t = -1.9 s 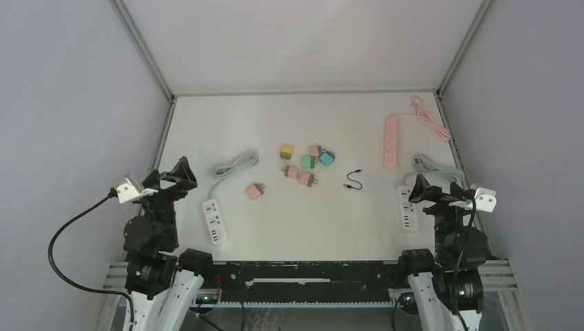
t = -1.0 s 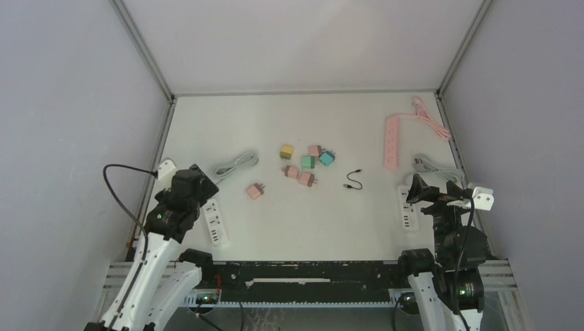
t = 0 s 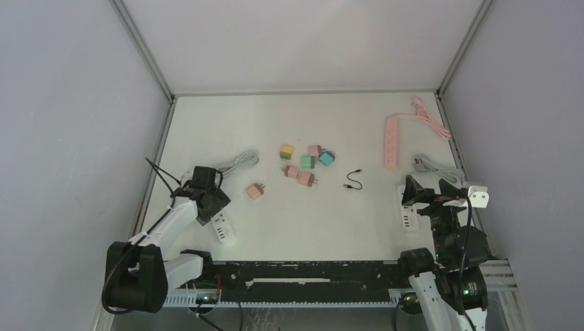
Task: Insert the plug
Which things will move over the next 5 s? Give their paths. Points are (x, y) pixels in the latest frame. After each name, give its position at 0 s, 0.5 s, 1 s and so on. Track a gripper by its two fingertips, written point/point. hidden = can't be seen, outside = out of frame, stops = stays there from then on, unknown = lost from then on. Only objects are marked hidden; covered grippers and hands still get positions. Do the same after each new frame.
white power strip: (220, 222) (233, 217) (247, 212) (263, 214) (271, 215) stops
pink plug adapter: (255, 191) (256, 191) (258, 190) (269, 185) hidden (275, 185) stops
robot's left gripper: (209, 218)/(224, 205) (220, 211)/(231, 203) (239, 200)/(252, 195) (257, 205)/(269, 199) (256, 205)/(276, 193) (246, 181)/(272, 181) (262, 171)/(285, 177) (266, 171)/(287, 178) (266, 176)/(284, 182) (269, 181)/(283, 186) (270, 185)/(281, 188)

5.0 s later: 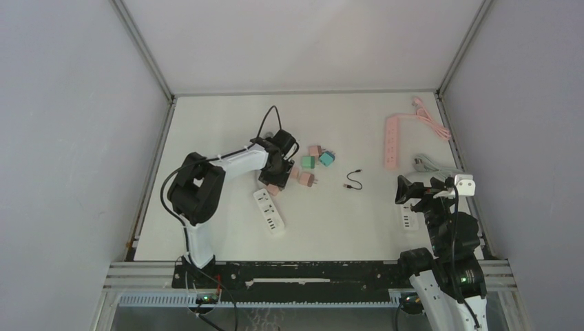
pink plug adapter: (274, 188) (278, 179) (285, 175) (285, 173) (282, 164) (285, 162) (284, 163) (284, 166) (284, 169) (288, 173) (302, 179)
robot's left gripper: (270, 185)/(281, 189) (275, 171)/(287, 172) (280, 174)/(290, 169) (281, 173)/(287, 164) (280, 166)/(283, 155) (280, 166)/(282, 154) (281, 167)/(282, 155) (282, 166)/(282, 154) (281, 168)/(282, 156) (263, 183)/(272, 170) (242, 201)/(254, 191)
robot's right gripper: (400, 176)/(430, 177) (392, 171)/(422, 170) (357, 169)/(381, 162) (312, 168)/(334, 157) (287, 174)/(307, 162) (273, 164)/(291, 155) (275, 165)/(288, 158) (275, 164)/(285, 159) (277, 166)/(283, 162) (284, 175)/(290, 171) (300, 183)/(307, 179)

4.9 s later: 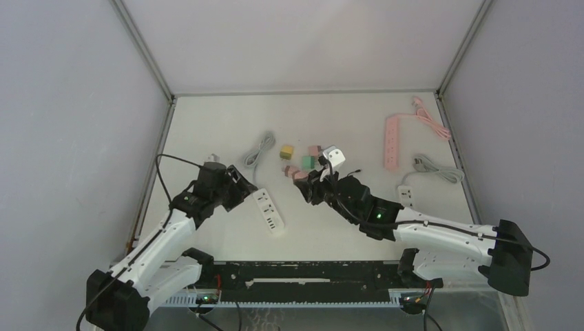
white power strip: (269, 212) (269, 212) (274, 211) (286, 211) (290, 212) (290, 212) (297, 211) (300, 211) stops
pink plug adapter: (300, 177) (311, 186) (312, 188) (304, 186) (298, 187) (293, 184) hidden (297, 192) stops
robot's left gripper: (243, 198)/(255, 188) (251, 202)/(260, 196) (261, 204)/(265, 201) (274, 208)/(278, 206) (270, 211)/(278, 207) (266, 203)/(274, 199) (276, 198)/(281, 196) (280, 198)/(284, 196) stops
robot's right gripper: (297, 180)/(303, 176) (309, 189)/(315, 186) (310, 192)/(317, 189) (302, 189)/(309, 185) (297, 189)/(304, 185) (292, 184)/(298, 180) (291, 188)/(296, 184) stops

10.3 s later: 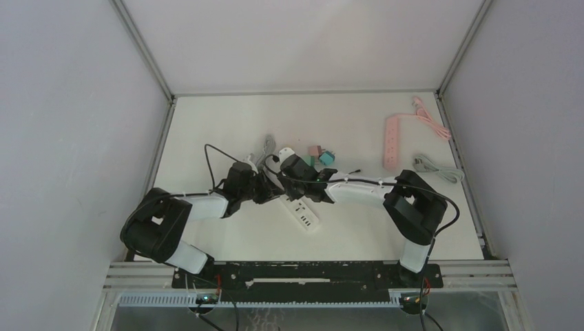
robot's left gripper: (280, 194)/(283, 192) (281, 193)/(284, 191) (281, 193)/(284, 191) (268, 199)/(274, 195) (275, 208)/(280, 204) (281, 207)/(284, 204) stops
robot's right gripper: (289, 196)/(295, 192) (290, 198)/(296, 194) (288, 199)/(294, 195) (289, 199)/(295, 196) (286, 202)/(292, 199) (288, 202)/(294, 199) (292, 215)/(308, 205) (287, 201)/(302, 192) (286, 201)/(299, 194) (291, 198)/(292, 198) (291, 200)/(295, 198)

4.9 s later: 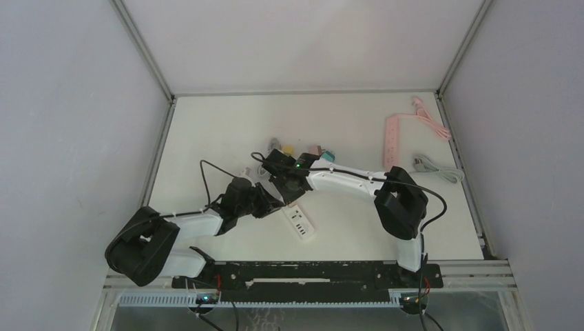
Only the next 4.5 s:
robot's left gripper: (279, 206)/(282, 204) (279, 206)/(282, 204) (279, 206)/(282, 204) (279, 206)/(282, 204) (279, 206)/(282, 204) (274, 207)/(277, 205) (262, 209)/(269, 204) (242, 206)/(258, 197) (209, 180)/(234, 175) (192, 177)/(220, 173)
robot's right gripper: (290, 200)/(294, 198) (288, 202)/(292, 199) (290, 202)/(294, 199) (289, 204)/(294, 201) (290, 204)/(294, 200) (289, 204)/(294, 201) (288, 207)/(299, 200) (290, 199)/(309, 186) (332, 196)/(354, 188) (351, 184)/(370, 181)

